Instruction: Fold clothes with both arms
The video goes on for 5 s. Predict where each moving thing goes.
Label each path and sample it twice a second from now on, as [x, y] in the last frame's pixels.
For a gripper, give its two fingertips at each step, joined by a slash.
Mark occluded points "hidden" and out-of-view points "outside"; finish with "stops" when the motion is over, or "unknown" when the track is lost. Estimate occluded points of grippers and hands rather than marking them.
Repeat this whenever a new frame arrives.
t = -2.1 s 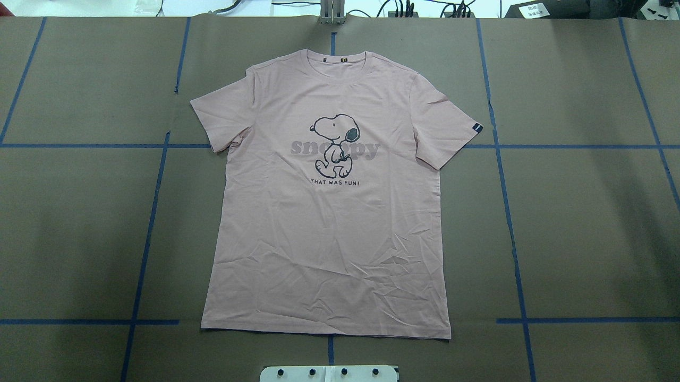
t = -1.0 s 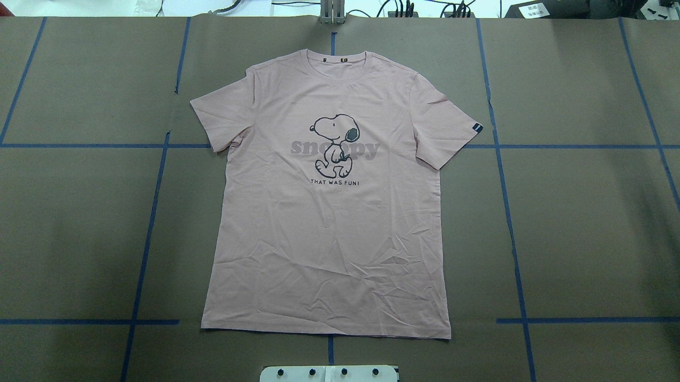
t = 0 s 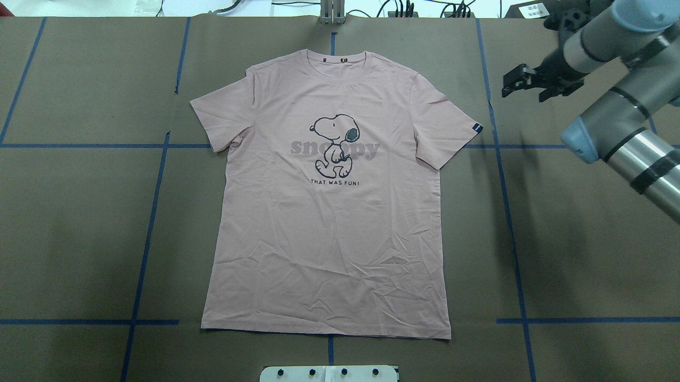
robot's left gripper: outside outside outside outside outside outside outside outside outside [63, 100]/[98, 102] [155, 97]/[186, 99]
robot's right gripper: [489, 95]/[523, 101] [458, 106]/[485, 114] [462, 112]/[486, 120] [465, 116]/[488, 123] [467, 119]/[484, 125] [469, 122]/[470, 122] [436, 112]/[437, 112] [398, 101]/[399, 101] [387, 95]/[403, 102] [400, 104]/[433, 119] [425, 120]/[458, 136]

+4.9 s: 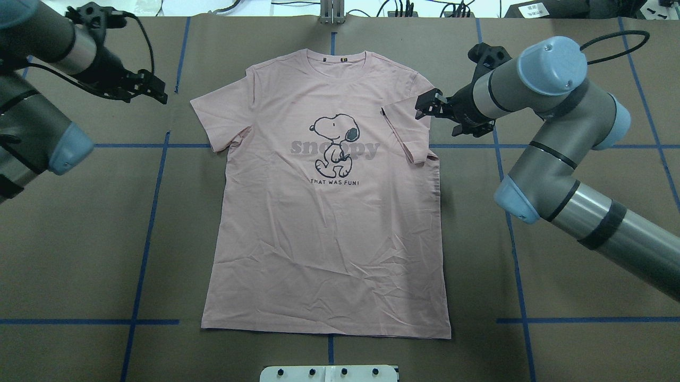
robot's left gripper: [148, 98]/[181, 100] [168, 91]/[197, 93] [177, 94]/[202, 96] [183, 98]/[206, 101] [194, 102]/[199, 102] [213, 92]/[214, 92] [257, 96]/[257, 96] [269, 92]/[269, 92] [273, 88]/[273, 88] [274, 88]/[285, 87] [260, 126]/[288, 125]
robot's right gripper: [423, 119]/[457, 135] [428, 121]/[461, 137] [432, 122]/[465, 138] [435, 124]/[468, 139] [434, 126]/[467, 141] [431, 127]/[464, 142] [434, 130]/[467, 145] [434, 132]/[467, 146] [434, 132]/[467, 147] [433, 132]/[466, 147] [423, 159]/[456, 178]

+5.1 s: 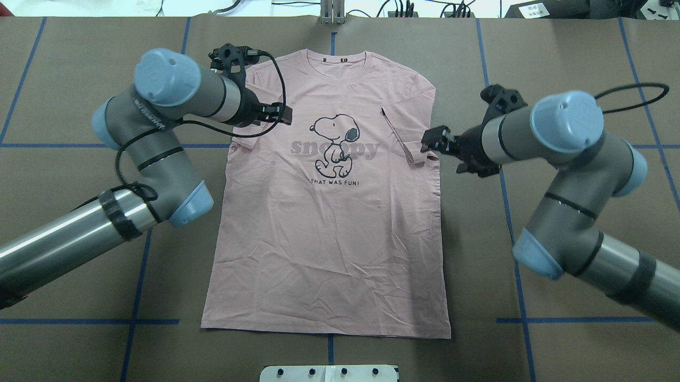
robot's left gripper: [258, 131]/[285, 130] [241, 159]/[268, 151] [240, 161]/[268, 151] [240, 162]/[269, 151] [240, 163]/[269, 152] [239, 163]/[269, 152] [239, 163]/[269, 152] [248, 197]/[279, 183] [222, 269]/[255, 254] [200, 312]/[234, 295] [197, 332]/[229, 316]
robot's right gripper: [423, 169]/[456, 188] [414, 257]/[447, 277] [417, 305]/[446, 325] [422, 318]/[449, 338] [431, 325]/[457, 344] [433, 329]/[455, 345] [444, 338]/[446, 340] [444, 341]/[444, 341] [443, 340]/[443, 340] stops

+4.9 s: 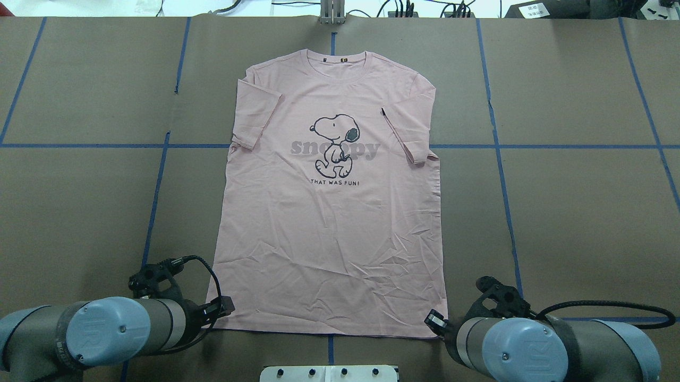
pink Snoopy T-shirt: [330, 198] [330, 198] [330, 198] [330, 209] [331, 208] [331, 179] [329, 155] [325, 140] [325, 135] stops
robot's left gripper: [197, 329]/[229, 313] [203, 333]/[221, 324] [212, 329]/[212, 329] [215, 347]/[215, 347] [223, 345]/[224, 345] [244, 225]/[244, 225] [237, 143]/[237, 143] [220, 97]/[220, 97] [224, 84]/[225, 84] stops
robot's right gripper: [442, 334]/[442, 335] [442, 334]/[442, 334] [443, 333]/[443, 333] [455, 336]/[455, 336] [469, 314]/[470, 314] [432, 216]/[433, 216] [429, 134]/[429, 135] [428, 100]/[428, 100] [428, 86]/[428, 86] stops

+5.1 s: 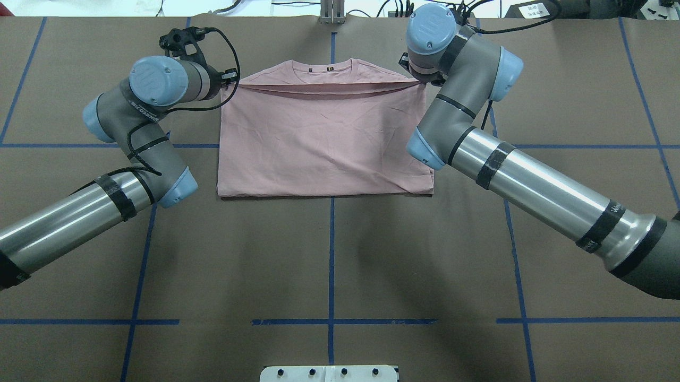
pink Snoopy T-shirt: [324, 132] [324, 132] [324, 132] [324, 132] [324, 132] [324, 132] [324, 132] [324, 132] [335, 146] [374, 207] [389, 239]
robot's left gripper: [225, 84]/[226, 83] [225, 83]/[225, 83] [224, 81]/[227, 80] [219, 71]/[227, 68] [218, 68]/[227, 65] [219, 68]/[227, 64] [219, 67]/[228, 64] [219, 67]/[227, 63] [220, 65]/[229, 61] [224, 64]/[233, 61] [233, 103]/[243, 99]
robot's right gripper: [425, 81]/[425, 81] [425, 80]/[425, 80] [420, 84]/[423, 85] [415, 76]/[424, 81] [414, 143]/[428, 152] [422, 175]/[438, 186] [422, 180]/[439, 192] [428, 186]/[434, 190] [436, 207]/[436, 207] [463, 304]/[464, 304] outside

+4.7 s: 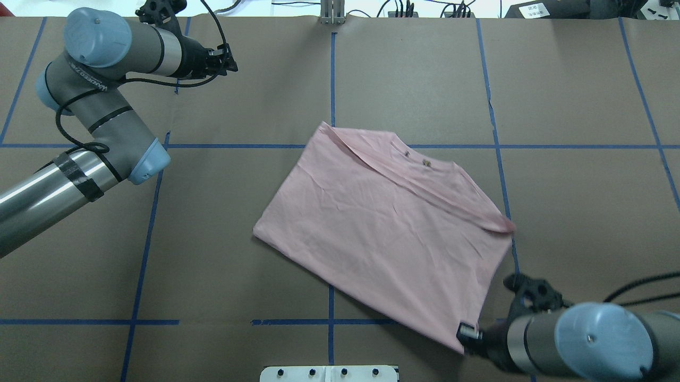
pink Snoopy T-shirt: [388, 229] [389, 244] [391, 258] [392, 268] [392, 268] [392, 268] [390, 266] [374, 247] [352, 219] [329, 188] [328, 187]
robot's left gripper: [227, 72]/[237, 69] [231, 129]/[241, 124] [241, 225]/[258, 216] [261, 252]/[279, 243] [260, 261]/[277, 253] [265, 261]/[272, 258] [266, 250]/[266, 250] [250, 204]/[250, 204] [261, 105]/[261, 105] [252, 82]/[259, 80] [227, 99]/[260, 89]
robot's right gripper: [467, 347]/[468, 347] outside [441, 326]/[482, 355] [453, 283]/[493, 309] [454, 279]/[493, 305] [454, 279]/[493, 305] [452, 278]/[491, 304] [451, 275]/[490, 301] [450, 268]/[488, 295] [436, 258]/[473, 285] [388, 249]/[422, 274]

